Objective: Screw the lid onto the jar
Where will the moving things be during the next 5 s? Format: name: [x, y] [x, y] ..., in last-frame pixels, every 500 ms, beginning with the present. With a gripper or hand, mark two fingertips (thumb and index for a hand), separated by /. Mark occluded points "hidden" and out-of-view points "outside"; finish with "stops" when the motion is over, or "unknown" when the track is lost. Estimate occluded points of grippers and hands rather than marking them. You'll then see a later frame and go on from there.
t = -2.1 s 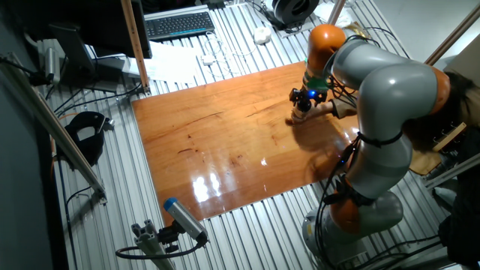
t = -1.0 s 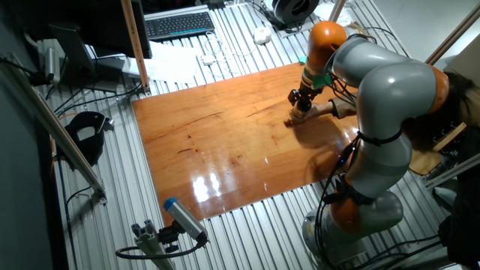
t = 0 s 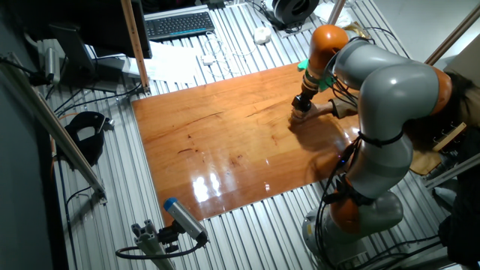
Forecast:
gripper: [295, 107]/[308, 98] [297, 108]/[307, 100] [298, 108]/[307, 101] [297, 108]/[306, 101] [297, 109]/[306, 102] [297, 109]/[306, 102] [296, 108]/[306, 102] [296, 108]/[307, 103] [297, 108]/[308, 104] stops

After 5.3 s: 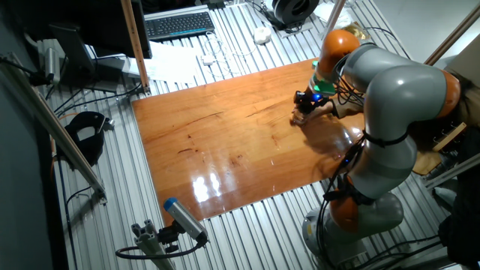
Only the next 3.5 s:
human hand on the right: [302, 122]/[293, 117] [302, 122]/[293, 117] [302, 122]/[293, 117] [302, 122]/[293, 117] [304, 121]/[296, 115] [314, 117]/[309, 108] [330, 114]/[323, 106] [347, 110]/[341, 104]
gripper: [296, 107]/[310, 109] [295, 106]/[310, 110] [295, 105]/[311, 110] [295, 103]/[313, 108] [294, 100]/[312, 103] [290, 96]/[305, 97] [285, 94]/[297, 94] [288, 95]/[292, 94]

